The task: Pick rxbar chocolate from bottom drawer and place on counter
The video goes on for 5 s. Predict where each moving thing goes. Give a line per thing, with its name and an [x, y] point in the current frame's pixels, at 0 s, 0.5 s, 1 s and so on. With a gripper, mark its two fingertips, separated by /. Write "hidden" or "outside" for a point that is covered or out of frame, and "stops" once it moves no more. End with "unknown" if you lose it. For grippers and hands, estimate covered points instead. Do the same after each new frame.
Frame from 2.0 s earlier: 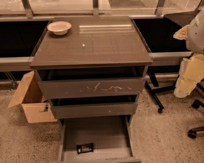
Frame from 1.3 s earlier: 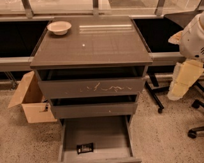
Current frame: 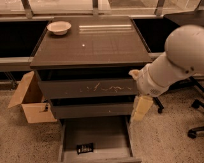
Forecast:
robot gripper: [129, 73]/[134, 122] [115, 88]/[121, 133] [106, 98]/[112, 141] [104, 100]/[111, 142] [99, 106]/[107, 146] [93, 111]/[102, 148] [87, 116]/[96, 151] [84, 121]/[92, 152] [84, 124]/[92, 153] [83, 127]/[92, 155] [83, 129]/[91, 156]

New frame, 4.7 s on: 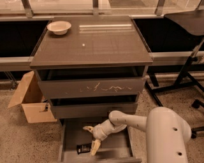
robot gripper: [83, 128]/[92, 155] [83, 129]/[91, 156] [82, 131]/[89, 157] [82, 132]/[89, 158] [83, 133]/[89, 159] [84, 134]/[89, 160] [85, 134]/[89, 160] [85, 135]/[89, 160] [85, 135]/[89, 160] [87, 132]/[90, 159] [87, 131]/[92, 159]

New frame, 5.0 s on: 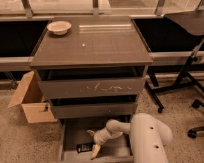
black rxbar chocolate bar: [85, 148] [85, 148] [85, 148] [85, 148] [85, 148] [85, 147] [84, 147] [85, 145] [85, 144] [88, 144] [90, 144]
robot gripper: [87, 131]/[92, 159] [87, 131]/[90, 157] [86, 131]/[89, 157] [86, 131]/[88, 157] [85, 132]/[87, 155] [85, 133]/[86, 153] [84, 133]/[84, 151] [83, 137]/[84, 149] [83, 139]/[84, 148] [86, 139]/[87, 149] [87, 139]/[89, 149]

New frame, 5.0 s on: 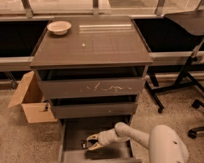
black rxbar chocolate bar: [90, 144] [89, 144] [89, 143] [91, 141] [92, 140] [97, 135] [102, 129] [106, 124] [106, 112] [106, 98] [105, 90]
robot gripper: [87, 139]/[89, 149] [86, 139]/[88, 149] [86, 137]/[89, 148] [87, 136]/[90, 147] [89, 134]/[91, 146] [93, 129]/[95, 140] [98, 124]/[100, 135] [101, 118]/[102, 129] [102, 106]/[102, 117] [101, 92]/[102, 104] [100, 84]/[102, 96]

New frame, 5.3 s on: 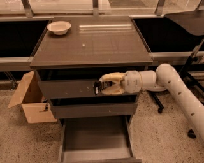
black rxbar chocolate bar: [104, 86] [107, 78] [111, 67] [114, 53] [114, 45] [113, 39] [112, 34] [112, 32] [112, 31] [110, 32] [109, 35]
robot gripper: [100, 80]/[102, 92] [103, 72]/[105, 84] [106, 60]/[109, 73] [109, 46]/[113, 59] [109, 38]/[113, 52] [109, 32]/[112, 47] [107, 27]/[110, 42] [108, 24]/[110, 40] [109, 24]/[109, 39] [107, 25]/[107, 39] [106, 25]/[106, 40]

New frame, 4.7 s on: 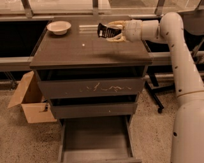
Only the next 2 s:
black rxbar chocolate bar: [110, 32] [109, 36] [108, 40] [105, 44] [103, 48]
robot gripper: [106, 25]/[106, 39] [106, 24]/[106, 41] [106, 24]/[106, 42] [110, 17]/[109, 48] [115, 11]/[112, 53]

